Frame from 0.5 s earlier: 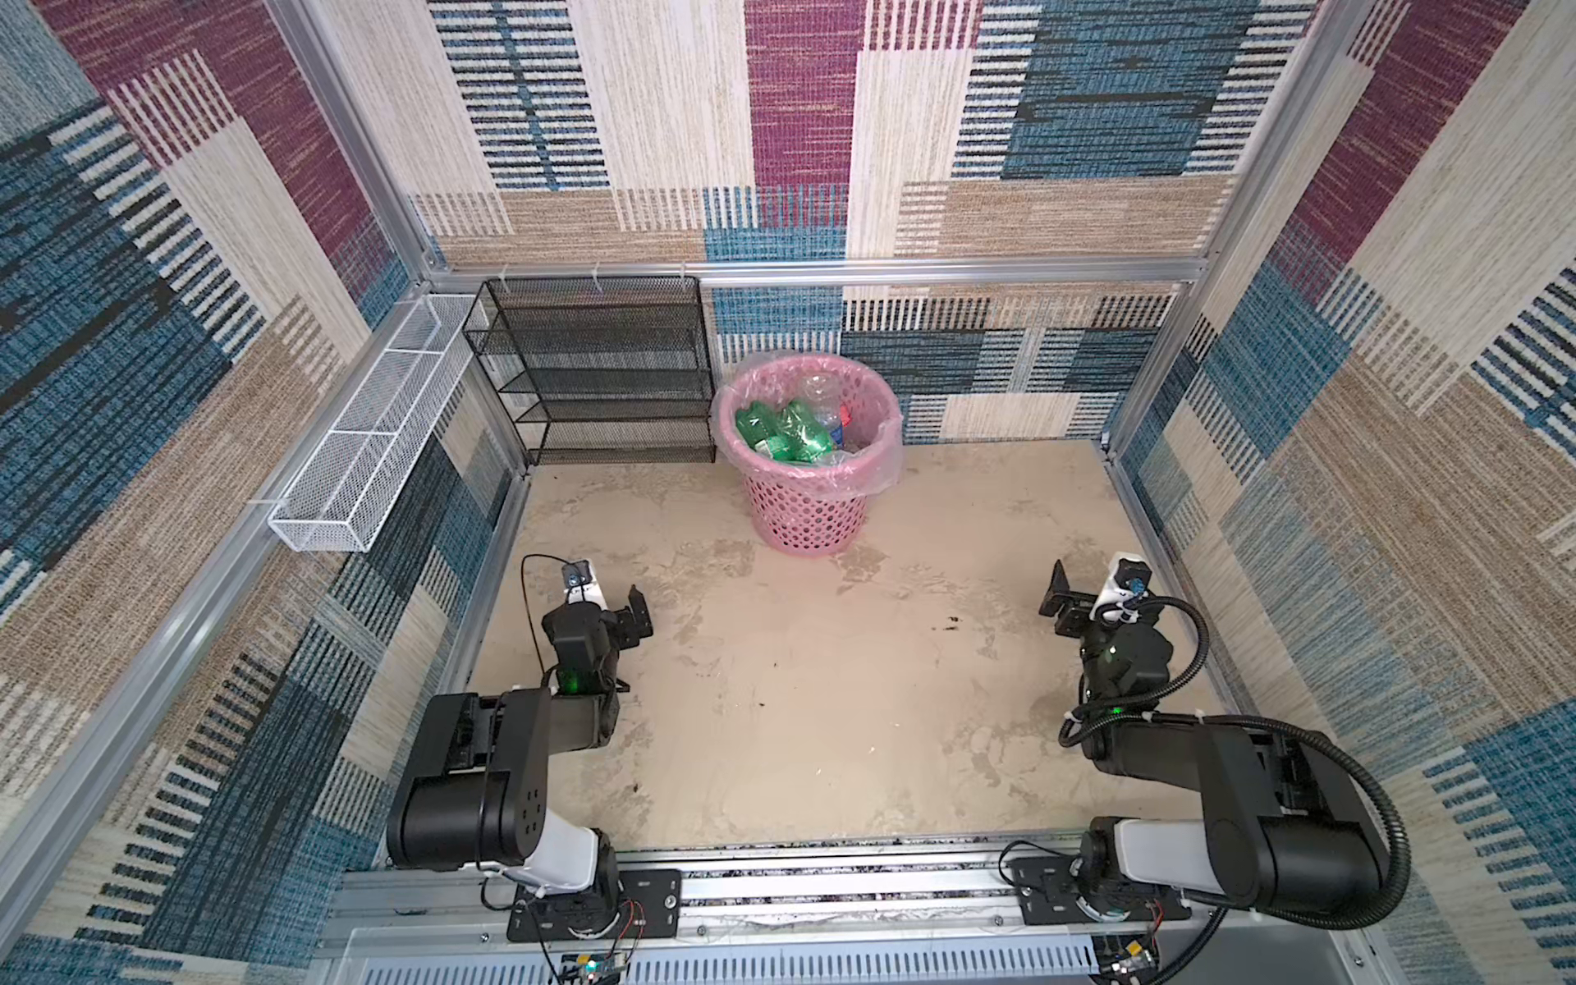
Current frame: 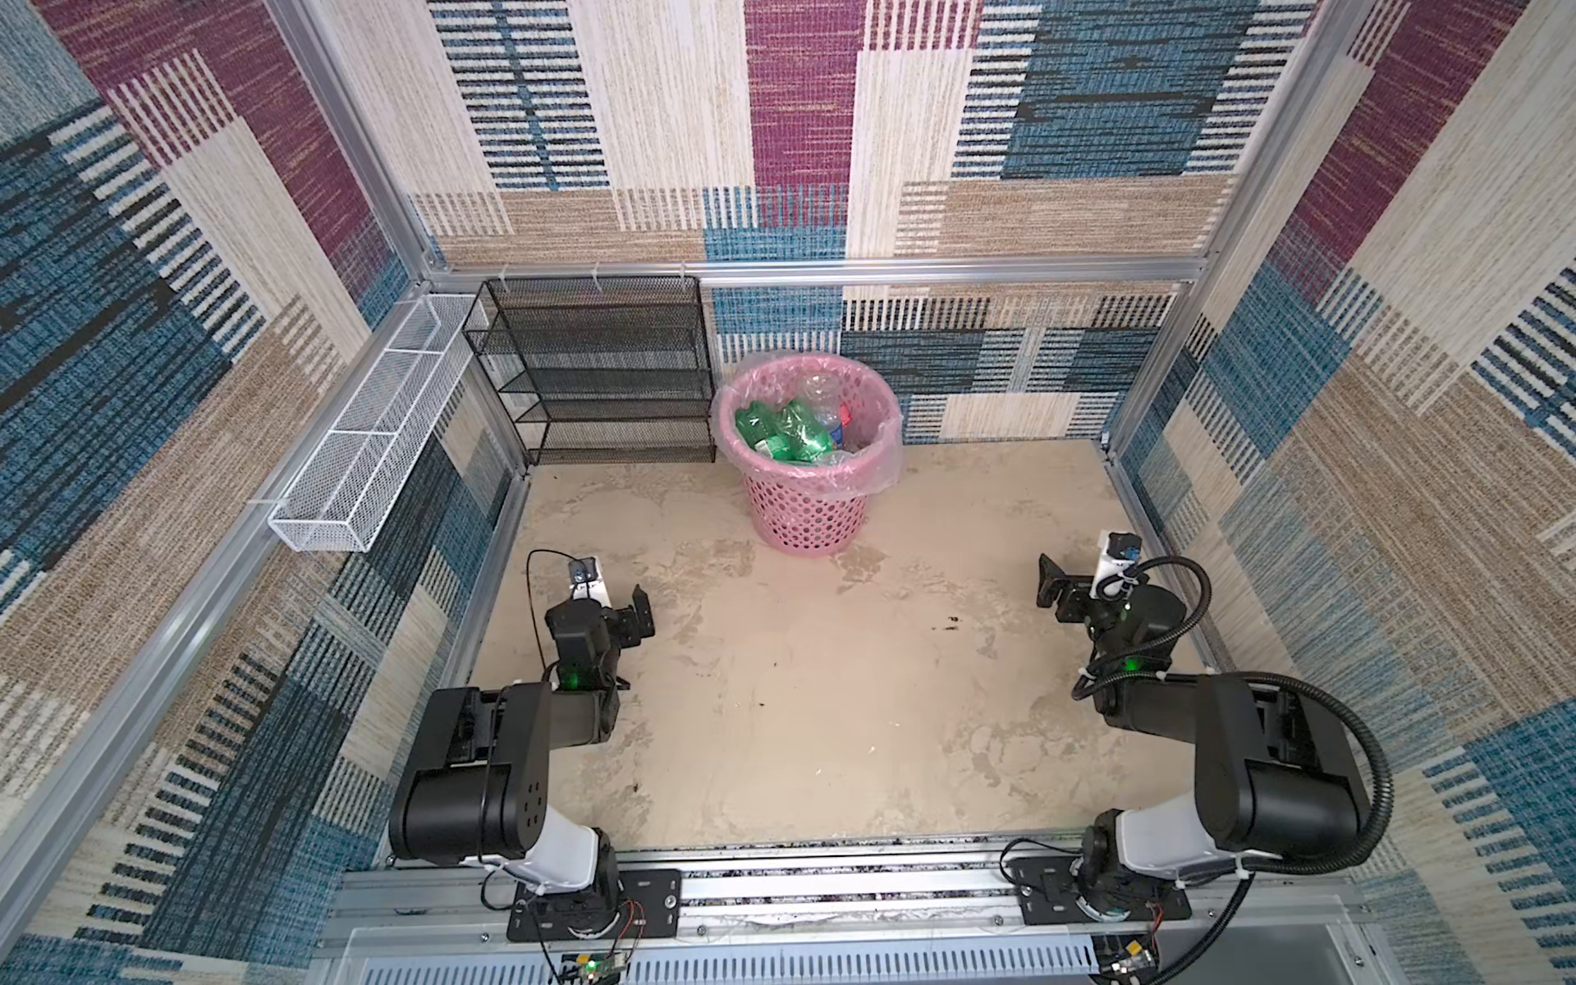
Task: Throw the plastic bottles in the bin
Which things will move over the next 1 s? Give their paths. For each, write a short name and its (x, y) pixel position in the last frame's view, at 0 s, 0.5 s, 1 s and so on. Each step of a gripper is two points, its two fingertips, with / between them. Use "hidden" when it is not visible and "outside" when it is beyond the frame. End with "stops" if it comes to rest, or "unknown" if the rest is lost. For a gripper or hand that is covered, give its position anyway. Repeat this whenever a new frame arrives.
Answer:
right gripper: (1042, 554)/(1101, 559) (1049, 571)/(1108, 581) (997, 566)/(1056, 569)

